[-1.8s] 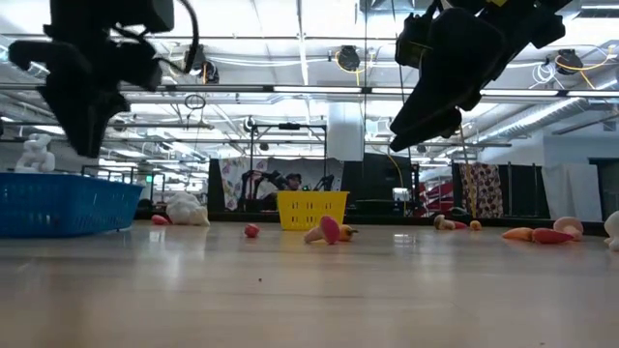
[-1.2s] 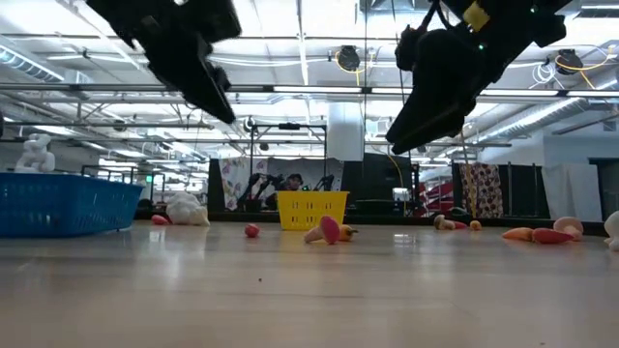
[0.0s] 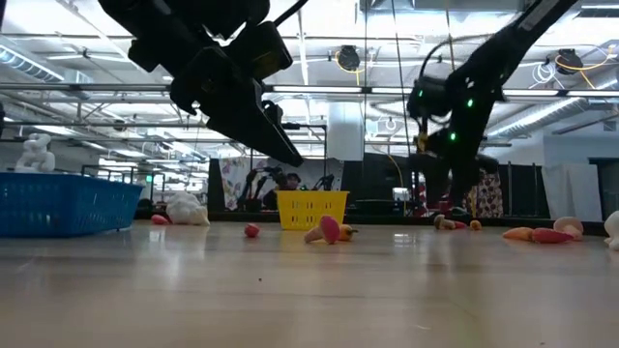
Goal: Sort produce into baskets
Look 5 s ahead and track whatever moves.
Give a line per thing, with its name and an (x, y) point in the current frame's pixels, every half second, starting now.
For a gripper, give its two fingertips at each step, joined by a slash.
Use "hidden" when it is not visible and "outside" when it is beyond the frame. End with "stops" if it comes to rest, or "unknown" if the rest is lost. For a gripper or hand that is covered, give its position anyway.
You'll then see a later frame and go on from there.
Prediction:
brown-capped toy mushroom: (443, 223) (428, 208) (413, 193) (390, 142) (377, 98) (376, 82) (376, 80) (377, 83) (325, 90) (184, 113) (98, 138)
robot's left gripper: (301, 164)/(291, 160) (297, 169)/(287, 166) (307, 161)/(301, 160) (349, 94)/(346, 93) (364, 56)/(361, 64) (370, 54)/(368, 64) (382, 61)/(382, 72) (381, 66)/(381, 70) (347, 63)/(344, 65) (171, 108)/(164, 107) (101, 141)/(94, 141)
robot's right gripper: (430, 210)/(448, 208) (431, 230)/(446, 228) (413, 213)/(417, 214) (373, 123)/(373, 131) (370, 81)/(366, 92) (371, 71)/(367, 84) (369, 68)/(365, 80) (370, 67)/(365, 81) (364, 90)/(359, 114) (359, 94)/(354, 116) (359, 92)/(354, 111)

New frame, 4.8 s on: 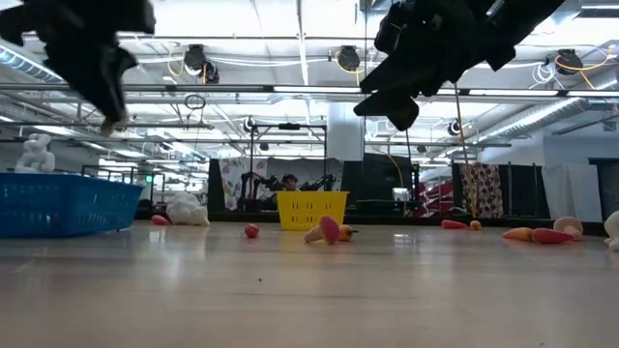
brown-capped toy mushroom: (113, 124) (75, 159) hidden hidden hidden hidden hidden hidden hidden hidden hidden
pink-capped toy mushroom: (323, 230) (323, 230) (323, 230) (323, 230) (323, 230) (323, 230) (323, 230) (324, 230) (320, 222) (279, 180) (161, 127)
robot's left gripper: (121, 123)/(115, 122) (88, 158)/(80, 158) (88, 158)/(73, 158) (222, 81)/(214, 72) (311, 146)/(310, 143) (326, 187)/(323, 187) (329, 210)/(329, 214) (334, 236)/(336, 247) (333, 241)/(334, 247) (298, 176)/(298, 177) (150, 132)/(145, 128)
robot's right gripper: (361, 88)/(355, 110) (349, 80)/(345, 98) (347, 85)/(343, 102) (356, 100)/(353, 117) (368, 108)/(363, 126) stops

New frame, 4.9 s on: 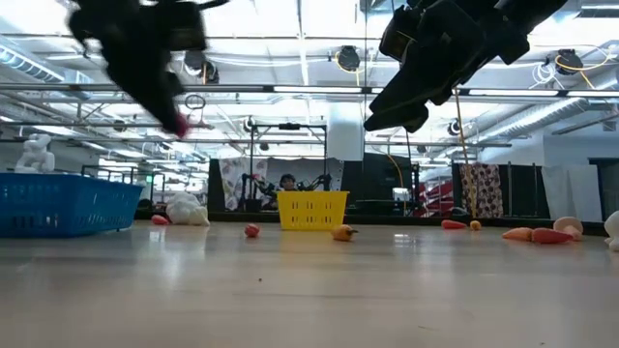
pink-capped toy mushroom: (177, 125) (96, 138) hidden hidden hidden hidden hidden hidden hidden hidden hidden
robot's left gripper: (177, 136)/(172, 132) (83, 143)/(78, 141) (87, 151)/(81, 149) (110, 147)/(102, 146) (201, 110)/(193, 111) (224, 125)/(210, 132) (254, 95)/(244, 102) (254, 95)/(244, 101) (253, 96)/(243, 102) (253, 95)/(242, 101) (260, 82)/(246, 81)
robot's right gripper: (371, 110)/(365, 127) (369, 108)/(363, 125) (371, 110)/(366, 128) (410, 129)/(411, 150) (594, 45)/(606, 86) outside outside outside outside outside outside

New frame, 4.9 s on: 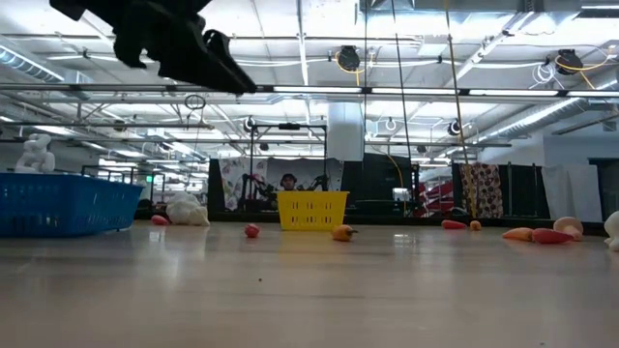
brown-capped toy mushroom: hidden hidden (405, 35) (387, 27) (379, 30) (378, 31) (377, 32) (373, 33) (369, 34) (228, 99) (105, 136)
robot's left gripper: (257, 89)/(244, 90) (315, 36)/(303, 29) (375, 7)/(368, 5) (385, 23)/(381, 25) (386, 14)/(382, 15) (385, 18)/(383, 19) (385, 22)/(383, 23) (384, 24)/(383, 25) (374, 28)/(374, 29) (222, 103)/(217, 106) (106, 141)/(102, 140)
robot's right gripper: outside (488, 92)/(489, 102) (396, 42)/(395, 53) (382, 20)/(381, 34) (373, 24)/(371, 36) (371, 25)/(370, 38) (372, 18)/(369, 44) (378, 1)/(370, 48) (390, 27)/(381, 70) (417, 87)/(409, 116) (441, 127)/(434, 146)

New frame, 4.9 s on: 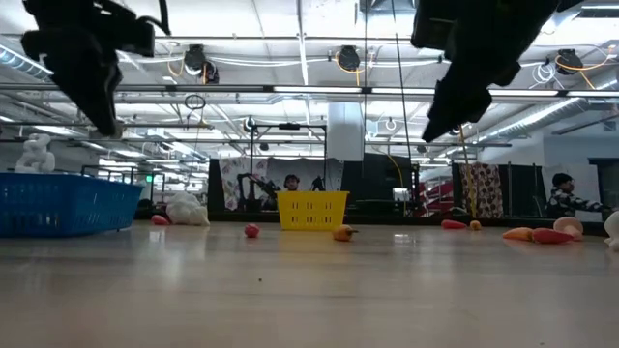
brown-capped toy mushroom: (112, 130) (84, 152) hidden hidden hidden hidden hidden hidden hidden hidden hidden
red-capped toy mushroom: (569, 229) (569, 229) (569, 229) (569, 229) (569, 229) (569, 229) (514, 188) (459, 148) (395, 85) (376, 68) (375, 64)
robot's left gripper: (112, 135)/(109, 135) (88, 160)/(79, 160) (100, 158)/(90, 156) (192, 120)/(182, 115) (208, 115)/(198, 111) (225, 119)/(218, 113) (246, 106)/(240, 100) (329, 80)/(328, 71) (368, 44)/(380, 37) (366, 55)/(380, 52) (365, 54)/(379, 50)
robot's right gripper: (434, 120)/(427, 140) (453, 138)/(448, 155) (478, 145)/(476, 159) (549, 172)/(570, 166) (558, 220)/(580, 214) (564, 243)/(585, 237) (563, 232)/(569, 231) (446, 148)/(450, 154) (380, 72)/(383, 83) (368, 60)/(371, 71) (369, 61)/(371, 71)

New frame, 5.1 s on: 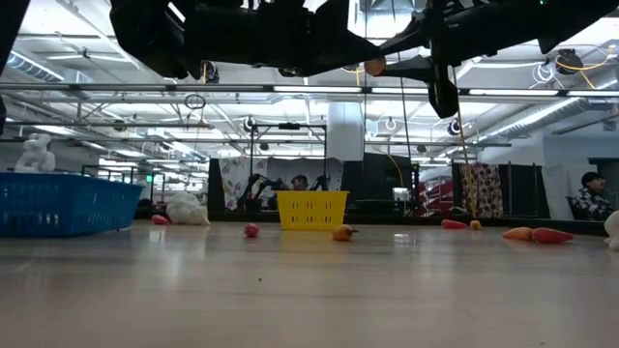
red-capped toy mushroom: (374, 64) (375, 65) (375, 66) (381, 124) (404, 217) (458, 231) (528, 238) (572, 243) (574, 242) (497, 185) (407, 105)
robot's left gripper: (365, 55)/(379, 51) (367, 56)/(377, 53) (371, 58)/(372, 58) (365, 67)/(366, 67) (276, 83)/(276, 83) (206, 95)/(205, 94) (175, 110)/(163, 106) (181, 96)/(171, 93) (177, 112)/(165, 111) (201, 101)/(187, 97) (310, 18)/(296, 33)
robot's right gripper: (369, 61)/(371, 71) (368, 60)/(371, 71) (369, 61)/(371, 72) (367, 54)/(374, 86) (383, 82)/(388, 115) (464, 174)/(427, 187) (481, 224)/(452, 223) (581, 232)/(528, 242) (607, 260)/(550, 255) (562, 244)/(540, 244) (391, 91)/(383, 106)

